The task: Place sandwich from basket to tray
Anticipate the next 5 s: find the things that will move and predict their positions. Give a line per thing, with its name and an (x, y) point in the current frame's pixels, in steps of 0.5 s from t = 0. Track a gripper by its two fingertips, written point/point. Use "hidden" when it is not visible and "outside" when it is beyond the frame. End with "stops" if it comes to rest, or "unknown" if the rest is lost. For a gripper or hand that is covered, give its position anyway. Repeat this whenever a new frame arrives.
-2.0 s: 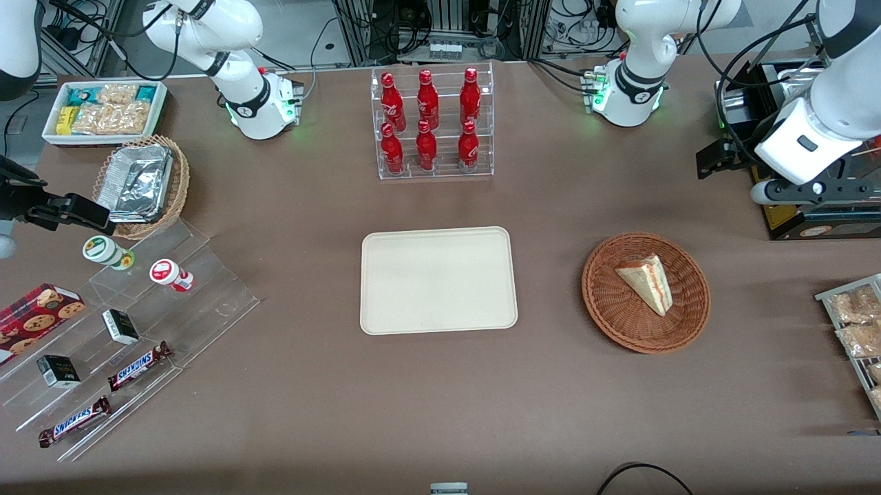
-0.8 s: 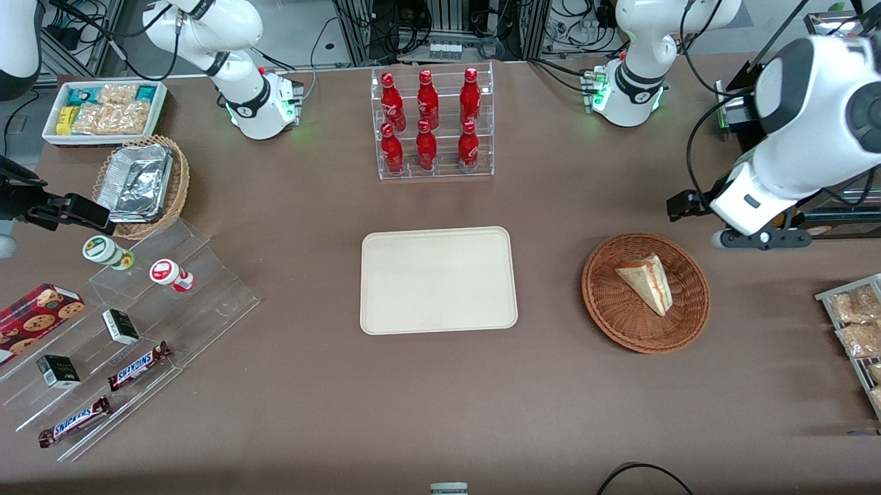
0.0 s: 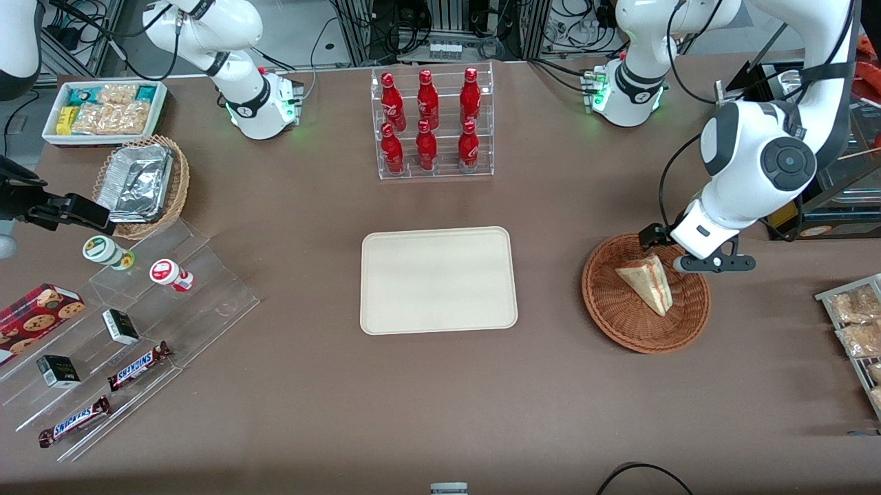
triangular sandwich: (647, 283) (647, 283) (647, 283) (647, 283) (647, 283) (647, 283) (648, 284) (649, 281) (621, 278) (581, 277) (533, 275)
gripper: (646, 248)/(688, 248) (646, 257)/(686, 251) (646, 272)/(678, 253) (645, 277)/(672, 252) (639, 278)/(665, 253) (634, 280)/(659, 256) (636, 276)/(651, 263) (646, 268)/(654, 262) (627, 262)/(633, 259) (580, 251)/(586, 249) (527, 247)/(533, 246)

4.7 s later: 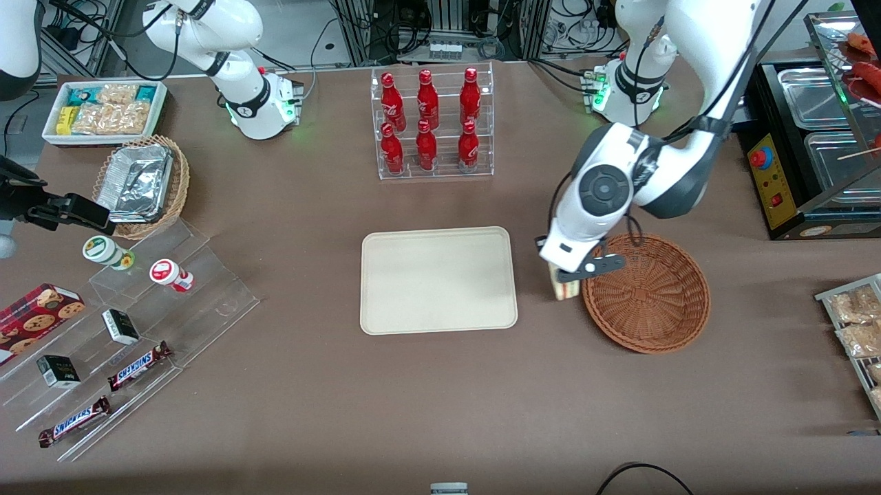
triangular sandwich: (564, 276) (512, 274) (472, 274) (451, 275) (443, 278) stops
gripper: (557, 248)/(564, 246) (507, 245)/(514, 244) (465, 244)/(471, 243) (443, 252)/(448, 251) (436, 257)/(442, 255) (435, 260)/(443, 258) (421, 264)/(453, 254) (419, 258)/(457, 247) (445, 255)/(486, 251) (504, 265)/(548, 264) (558, 264)/(605, 267)

